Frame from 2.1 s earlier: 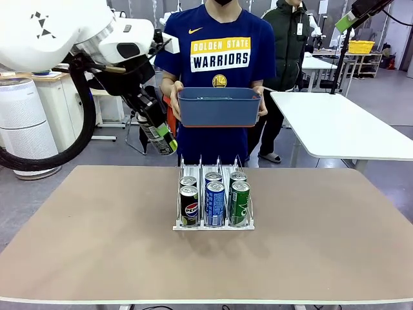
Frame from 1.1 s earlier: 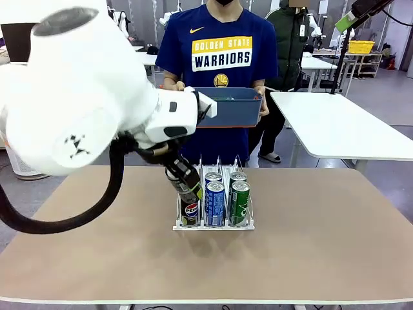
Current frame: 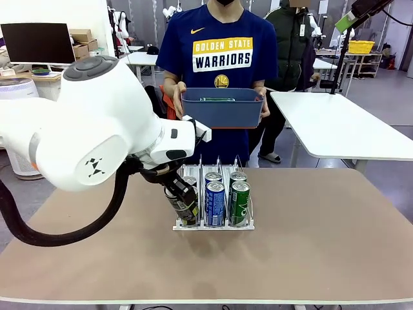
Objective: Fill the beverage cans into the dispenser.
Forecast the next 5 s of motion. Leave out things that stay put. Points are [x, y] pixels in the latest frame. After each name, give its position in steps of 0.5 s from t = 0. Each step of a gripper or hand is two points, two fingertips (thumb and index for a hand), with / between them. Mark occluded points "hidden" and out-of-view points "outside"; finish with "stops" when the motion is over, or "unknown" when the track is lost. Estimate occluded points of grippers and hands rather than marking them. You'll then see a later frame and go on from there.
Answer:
black soda can: [181, 201] [181, 206] [181, 208] [185, 203] [186, 200] [185, 197] [187, 201] [187, 203] [188, 206] stops
black soda can: [189, 206] [189, 206] [189, 205] [190, 201] [191, 197] stops
black soda can: [188, 196] [188, 196] [189, 195] [190, 192] [190, 189] stops
robot's left gripper: [189, 203]/[175, 190] [189, 209]/[175, 198] [188, 211]/[174, 200] [192, 204]/[179, 194] [193, 201]/[180, 192] [191, 198]/[178, 189] [193, 203]/[181, 194] [195, 206]/[182, 199] [195, 206]/[182, 199] [195, 207]/[183, 199] [198, 205]/[180, 194]

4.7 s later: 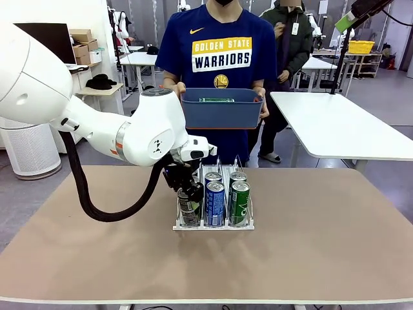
hand on the right: [257, 92]/[260, 116] [256, 92]/[259, 116] [257, 93]/[260, 116] [257, 94]/[260, 116] [257, 96]/[261, 117] [256, 97]/[261, 118] [256, 97]/[260, 118] [255, 96]/[260, 117] [253, 96]/[260, 116] [250, 88]/[255, 97] [233, 83]/[232, 91]
robot's left gripper: [196, 207]/[182, 198] [198, 202]/[180, 190] [201, 203]/[180, 189] [203, 199]/[182, 187] [174, 167]/[156, 156] [134, 105]/[118, 91] [125, 81]/[107, 67] [125, 82]/[107, 68] [126, 79]/[107, 65] [128, 66]/[109, 54] [128, 67]/[109, 55]

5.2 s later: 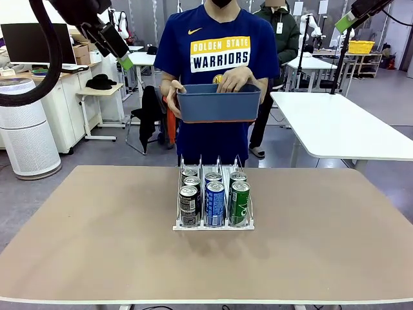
green and white soda can: hidden [223, 96] [231, 65] [252, 44] [284, 45] [299, 76] [300, 78] [299, 83] [300, 85] stops
blue-grey plastic bin: [218, 103] [218, 105] [218, 103] [214, 103] [199, 102] [188, 100] [189, 102] [196, 99] [198, 101] stops
hand on the left: [185, 92]/[180, 114] [187, 94]/[181, 115] [186, 94]/[180, 115] [182, 92]/[176, 114] [170, 90]/[160, 110] [159, 88]/[149, 108] [161, 90]/[150, 110] [168, 88]/[157, 108] [169, 88]/[158, 109] stops
hand on the right: [223, 83]/[218, 93] [216, 84]/[226, 96] [233, 63]/[223, 68] [252, 44]/[246, 43] [275, 47]/[288, 45] [286, 75]/[308, 85] [286, 77]/[308, 87] [286, 82]/[308, 93] stops

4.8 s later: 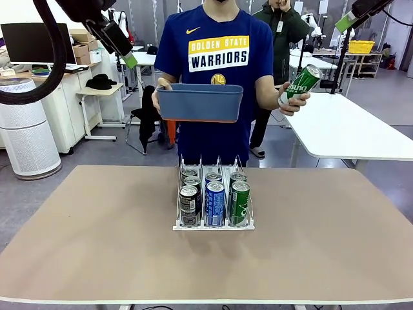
robot's right gripper: [351, 26]/[338, 29] [348, 38]/[335, 39] [335, 61]/[322, 60] [326, 71]/[313, 67] [322, 77]/[309, 74] [319, 84]/[306, 80] [319, 85]/[305, 81] [318, 85]/[305, 81] [318, 87]/[304, 83] [309, 89]/[306, 88] [313, 88]/[305, 86]

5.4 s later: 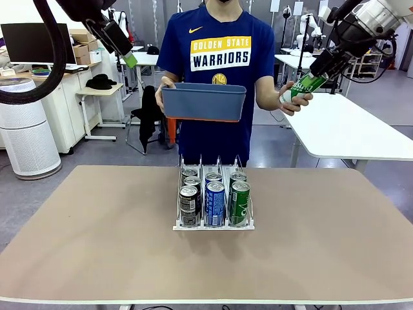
green and white soda can: [303, 88] [303, 88] [303, 88] [303, 89] [303, 89] [305, 89] [312, 88] [321, 102] [323, 106] [310, 133] [296, 163]
blue-grey plastic bin: [204, 102] [205, 101] [205, 101] [201, 103] [199, 106] [199, 108] [208, 103] [215, 102] [219, 102] stops
hand on the left: [174, 87]/[163, 108] [175, 87]/[164, 107] [176, 87]/[165, 107] [172, 89]/[161, 109] [170, 92]/[159, 112] [169, 94]/[159, 115] [177, 90]/[168, 112] [186, 89]/[177, 110] stops
hand on the right: [292, 82]/[312, 95] [292, 81]/[312, 94] [293, 82]/[312, 95] [292, 70]/[326, 104] [295, 76]/[331, 109] [290, 86]/[318, 114] [251, 88]/[247, 114] [255, 86]/[254, 112] stops
robot's right gripper: [313, 86]/[305, 84] [313, 86]/[305, 84] [313, 86]/[305, 85] [313, 87]/[305, 85] [313, 87]/[305, 85] [315, 85]/[306, 84] [324, 86]/[311, 84] [333, 98]/[320, 95] [335, 104]/[322, 102] [323, 127]/[310, 125] [307, 164]/[291, 165]

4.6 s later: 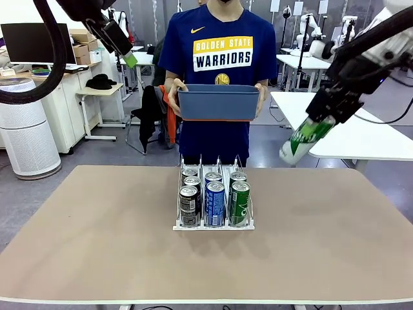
green and white soda can: [307, 139] [294, 169] [283, 193] [281, 196] [271, 201] [264, 204] [259, 203] [252, 199] [246, 196] [242, 196] [242, 197]
green and white soda can: [239, 203] [239, 203] [239, 203] [239, 203] [239, 203] [239, 203] [239, 203] [236, 199] [234, 194] stops
green and white soda can: [237, 192] [237, 192] [237, 192] [237, 192] [237, 192] [237, 192] [237, 192] [237, 188] [236, 184] stops
robot's right gripper: [319, 136]/[305, 134] [303, 170]/[287, 171] [293, 190]/[276, 191] [294, 192]/[277, 192] [282, 200]/[265, 199] [274, 201]/[257, 200] [271, 202]/[253, 200] [262, 197]/[245, 195] [259, 192]/[242, 191] [253, 193]/[237, 192] [251, 193]/[235, 192]

